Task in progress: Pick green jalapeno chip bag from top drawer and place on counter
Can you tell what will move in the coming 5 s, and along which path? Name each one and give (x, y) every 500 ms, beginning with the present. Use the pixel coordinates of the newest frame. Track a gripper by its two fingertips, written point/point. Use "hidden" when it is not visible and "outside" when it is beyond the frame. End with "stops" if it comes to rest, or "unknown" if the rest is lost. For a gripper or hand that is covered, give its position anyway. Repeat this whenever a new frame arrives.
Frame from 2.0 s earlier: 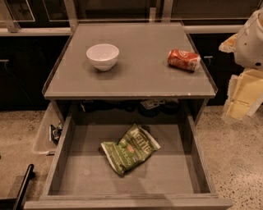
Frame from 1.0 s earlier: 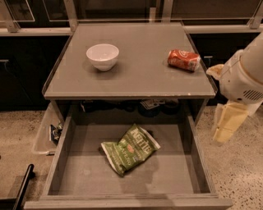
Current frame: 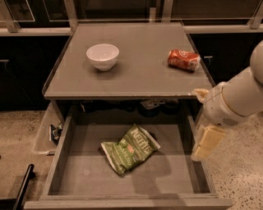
green jalapeno chip bag: (130, 149) (130, 149) (130, 149) (130, 149) (130, 149) (130, 149) (129, 149) (125, 150) (123, 151) (123, 150) (126, 149)
robot gripper: (193, 92)/(195, 159) (181, 99)/(182, 162) (168, 105)/(170, 165) (158, 112)/(159, 168) (150, 119)/(150, 171) (142, 123)/(141, 172) (134, 125)/(133, 173) (129, 129)/(127, 173) (127, 133)/(125, 169) (127, 136)/(123, 167) (131, 137)/(127, 164)

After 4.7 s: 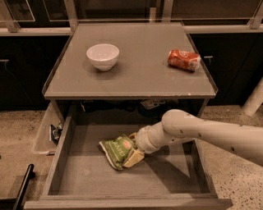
green jalapeno chip bag: (124, 150) (127, 149) (132, 146) (135, 139) (137, 128) (138, 117) (135, 103) (133, 84) (136, 75) (138, 70) (134, 65)
robot gripper: (127, 137)/(124, 166) (132, 137)/(128, 163) (138, 133)/(134, 160) (143, 125)/(139, 155) (146, 113)/(142, 144) (147, 102)/(144, 133) (145, 86)/(141, 118) (144, 67)/(140, 99) (146, 60)/(141, 90) (147, 57)/(140, 84) (143, 52)/(134, 78)

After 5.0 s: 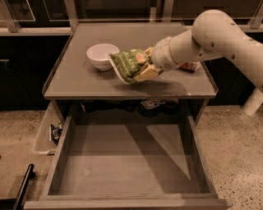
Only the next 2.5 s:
green jalapeno chip bag: (134, 65) (133, 58) (136, 56) (139, 56) (139, 55) (139, 62)
robot gripper: (143, 52)/(134, 78) (142, 46)/(133, 71) (145, 45)/(135, 69) (147, 45)/(137, 69) (148, 44)/(138, 67) (149, 37)/(139, 78)

